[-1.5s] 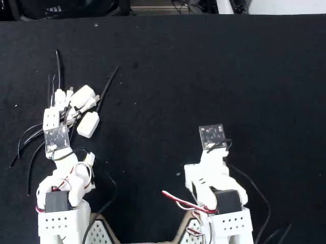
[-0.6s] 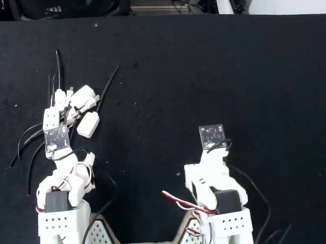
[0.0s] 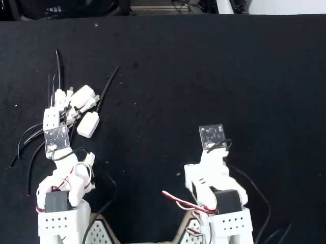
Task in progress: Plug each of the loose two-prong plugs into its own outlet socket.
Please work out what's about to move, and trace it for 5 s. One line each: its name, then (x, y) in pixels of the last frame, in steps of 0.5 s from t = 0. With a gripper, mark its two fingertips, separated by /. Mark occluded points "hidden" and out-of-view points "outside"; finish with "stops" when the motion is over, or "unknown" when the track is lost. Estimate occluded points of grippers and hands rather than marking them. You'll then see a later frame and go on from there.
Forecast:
left gripper: (49, 75)/(55, 74) (49, 75)/(55, 74) (49, 75)/(55, 74) (49, 75)/(55, 74) (49, 75)/(55, 74) (49, 75)/(55, 74) (44, 86)/(50, 86) (35, 105)/(42, 104) (26, 124)/(34, 123) (34, 112)/(49, 109) (35, 112)/(55, 105)
right gripper: (203, 159)/(209, 158) (203, 159)/(209, 158) (203, 159)/(209, 158) (203, 158)/(209, 157) (202, 155)/(208, 154) (201, 152)/(208, 151) (202, 139)/(212, 137) (205, 119)/(218, 116) (207, 99)/(225, 95) (172, 107)/(188, 102) (161, 122)/(175, 117)

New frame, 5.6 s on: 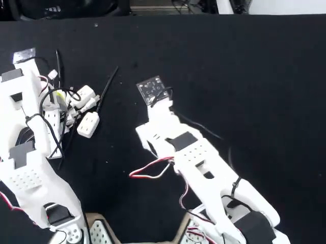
white outlet socket with black cord: (51, 119) (51, 117) hidden hidden (116, 131) (121, 132) (135, 136) (154, 135) (158, 133) (156, 134) hidden
left gripper: (42, 117)/(62, 113) (44, 115)/(60, 112) (64, 118)/(78, 117) (82, 123)/(96, 123) (77, 126)/(95, 124) (94, 128)/(112, 128) (108, 130)/(127, 133) (129, 130)/(145, 134) (128, 119)/(147, 118) (119, 112)/(139, 110) (104, 115)/(123, 112)
right gripper: (156, 130)/(170, 125) (156, 130)/(169, 125) (162, 128)/(176, 123) (173, 124)/(188, 121) (183, 121)/(198, 121) (183, 121)/(198, 121) (183, 121)/(198, 121) (194, 118)/(208, 119) (205, 115)/(219, 120) (205, 115)/(220, 120) (192, 122)/(207, 123)

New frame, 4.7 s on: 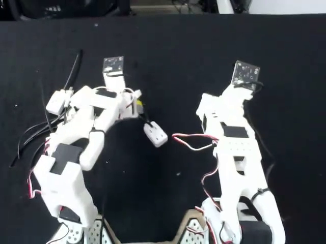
white outlet socket with black cord: (155, 134) hidden hidden hidden hidden hidden hidden (176, 133) (176, 133) (168, 130) (164, 128)
left gripper: (115, 110)/(135, 109) (97, 118)/(115, 114) (79, 125)/(95, 120) (69, 130)/(83, 123) stops
right gripper: (205, 115)/(220, 120) (183, 126)/(198, 124) (161, 137)/(177, 129) (146, 143)/(161, 131) (159, 142)/(169, 128) (173, 142)/(179, 126) (179, 139)/(186, 126) (186, 132)/(195, 125) (191, 122)/(202, 118) (183, 128)/(193, 125) (180, 121)/(191, 118)

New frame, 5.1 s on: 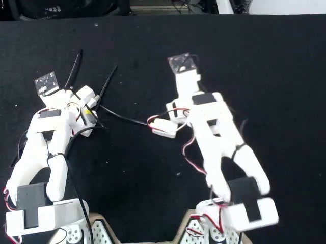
white outlet socket with black cord: (56, 102) hidden hidden (56, 102) (48, 103) stops
white outlet socket with black cord: hidden hidden (55, 146) (55, 146) (50, 148) hidden hidden hidden hidden hidden (48, 150)
white two-prong plug with black cord: (69, 97) hidden hidden (69, 97) (59, 100) (78, 111) (97, 123) (100, 131) (99, 138) (98, 142) hidden
white two-prong plug with black cord: hidden hidden (69, 120) (69, 120) (54, 122) hidden hidden hidden (53, 123) hidden (53, 123)
left gripper: (69, 130)/(83, 123) (59, 119)/(75, 114) (51, 110)/(71, 108) (55, 106)/(73, 105) (50, 103)/(60, 105) (69, 115)/(78, 118) (88, 126)/(96, 130) (91, 133)/(99, 138) (91, 140)/(98, 145) (90, 143)/(98, 148) (98, 144)/(107, 149)
right gripper: (180, 119)/(191, 115) (179, 123)/(190, 120) (179, 127)/(190, 124) (179, 127)/(190, 124) (179, 127)/(190, 124) (188, 125)/(199, 123) (197, 123)/(209, 123) (188, 127)/(200, 126) (176, 132)/(186, 129) (170, 135)/(180, 131) (179, 132)/(191, 129)

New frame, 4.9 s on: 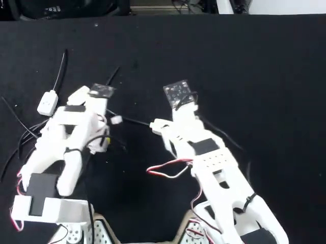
left gripper: (94, 142)/(103, 146) (113, 151)/(121, 158) (106, 150)/(121, 160) (66, 153)/(75, 153) (37, 155)/(42, 148) stops
right gripper: (177, 132)/(188, 129) (188, 130)/(199, 128) (188, 130)/(199, 128) (158, 144)/(168, 137) (134, 155)/(145, 145) (123, 155)/(140, 151) (121, 154)/(130, 152) (124, 155)/(132, 150) (146, 137)/(151, 129) (148, 163)/(150, 154) (145, 163)/(152, 153)

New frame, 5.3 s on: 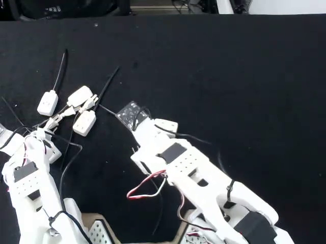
white two-prong plug with black cord: (140, 156) (138, 156) hidden (139, 159) (150, 170) (150, 167) (148, 169) (148, 174) (146, 177) (133, 161) (121, 146)
left gripper: (37, 155)/(42, 148) (37, 155)/(42, 148) (37, 155)/(42, 148) (37, 155)/(42, 148) (37, 155)/(42, 148) (37, 155)/(42, 148) (37, 155)/(42, 148) (37, 155)/(42, 148) (36, 155)/(42, 149) (33, 158)/(38, 151) (30, 161)/(34, 153)
right gripper: (143, 163)/(153, 152) (139, 163)/(147, 155) (137, 167)/(143, 159) (142, 165)/(147, 158) (154, 175)/(156, 166) (154, 172)/(157, 163) (152, 175)/(156, 166) (152, 180)/(156, 171) (151, 183)/(154, 174) (137, 167)/(141, 159) (125, 154)/(129, 146)

